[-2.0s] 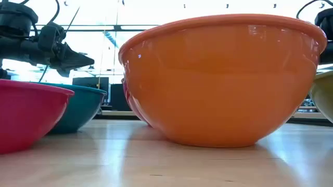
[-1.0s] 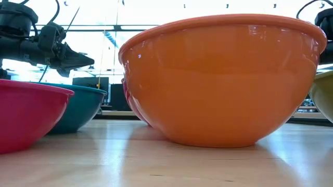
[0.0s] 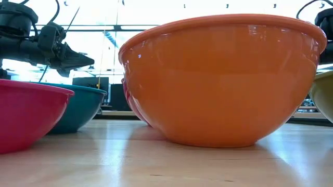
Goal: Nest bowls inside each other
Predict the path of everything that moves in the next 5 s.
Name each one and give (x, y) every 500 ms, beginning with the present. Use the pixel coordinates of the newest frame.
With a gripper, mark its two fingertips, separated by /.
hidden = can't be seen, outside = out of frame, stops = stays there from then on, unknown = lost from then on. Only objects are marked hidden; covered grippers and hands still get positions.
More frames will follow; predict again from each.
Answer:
orange bowl: (222, 79) (222, 79) (222, 79) (222, 79) (222, 79) (222, 79) (222, 78) (222, 71) (222, 64) (182, 35) hidden
robot's left gripper: (93, 62)/(93, 62) (93, 62)/(93, 62) (91, 26)/(91, 25) (89, 21)/(88, 21) (93, 13)/(93, 13) (128, 14)/(130, 6) (124, 16)/(125, 1) (101, 24)/(102, 10) (97, 14)/outside (99, 3)/outside (94, 18)/(95, 3)
robot's right gripper: (258, 59)/(259, 63) (258, 59)/(259, 63) (259, 45)/(259, 52) (266, 20)/(262, 32) (259, 3)/(258, 15) (231, 7)/(231, 21) (242, 37)/(249, 58) (252, 77)/(255, 84) (232, 63)/(233, 65) (204, 35)/(205, 37) (205, 73)/(207, 75)

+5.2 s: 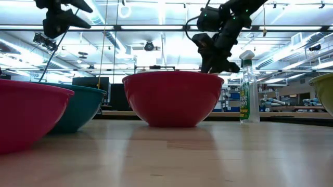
large red bowl: (173, 98) (173, 98) (173, 98) (173, 98) (173, 98) (173, 98) (189, 97) (209, 97) (231, 97) (255, 97) (276, 97)
yellow-green bowl: (332, 101) (332, 101) (332, 101) (332, 101) (332, 101) (332, 101) (332, 99) (332, 96) (332, 93) (332, 89) (332, 89)
robot's left gripper: (90, 28)/(92, 13) (94, 34)/(97, 20) (98, 40)/(101, 26) (102, 45)/(107, 33) (111, 79)/(116, 75) (131, 100)/(136, 97) (145, 105)/(149, 101) (150, 100)/(152, 97) (165, 101)/(168, 97) (197, 100)/(201, 95) (202, 103)/(206, 99)
robot's right gripper: (203, 74)/(209, 78) (226, 36)/(229, 45) (297, 40)/(292, 51) outside outside outside outside outside outside/(332, 28) outside outside

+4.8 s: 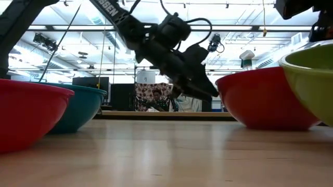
yellow-green bowl: (332, 87) (332, 91) (298, 38) (293, 59) (290, 74) (289, 79) hidden hidden hidden hidden hidden
teal bowl: (58, 107) (58, 107) (58, 107) (58, 107) (58, 107) (58, 107) (58, 107) (58, 107) (77, 96) (126, 68) (174, 41)
robot's left gripper: (212, 100)/(218, 96) (173, 85)/(174, 80) (147, 48)/(148, 39) (146, 42)/(145, 31) (134, 37)/(132, 23) (133, 39)/(132, 25) (134, 40)/(133, 27) (89, 70)/(88, 58) (61, 104)/(56, 98) (53, 109)/(53, 109) (154, 56)/(154, 56)
robot's right gripper: outside outside outside (288, 30)/(288, 30) (292, 53)/(295, 56) (304, 46)/(312, 52) (316, 78)/(318, 79) (266, 34)/(269, 42) (252, 36)/(256, 44) (249, 37)/(253, 44) (245, 27)/(248, 34)

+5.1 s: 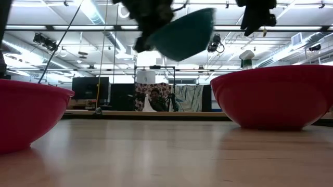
small pink bowl: (4, 115) (4, 115) (4, 115) (4, 115) (4, 115) (4, 115) (4, 115) (137, 43) (217, 44) hidden hidden
robot's left gripper: (171, 51)/(171, 50) (227, 63)/(228, 62) (238, 77)/(248, 68) (213, 52)/(219, 46) (148, 32)/(147, 20) (44, 70)/(38, 54) (27, 117)/(17, 112) (126, 61)/(127, 60) (209, 54)/(209, 54) (230, 69)/(238, 59) (222, 47)/(226, 40)
robot's right gripper: (247, 24)/(250, 31) (260, 1)/(263, 9) (263, 6)/(267, 14) (263, 6)/(266, 14) (260, 9)/(263, 16) (252, 16)/(254, 23) (249, 14)/(252, 21) (249, 14)/(252, 21) (251, 13)/(253, 20) (257, 10)/(260, 18) (259, 12)/(263, 20)

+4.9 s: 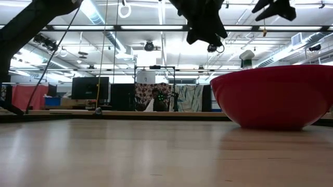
robot's left gripper: (221, 46)/(226, 38) (212, 34)/(215, 28) (148, 36)/(150, 29) (117, 51)/(117, 50) (104, 54)/(104, 54) (94, 64)/(94, 63) stops
robot's right gripper: (258, 8)/(261, 16) (257, 4)/(258, 15) (269, 9)/(268, 20) (275, 14)/(273, 23) outside/(280, 1) outside outside/(287, 0) stops

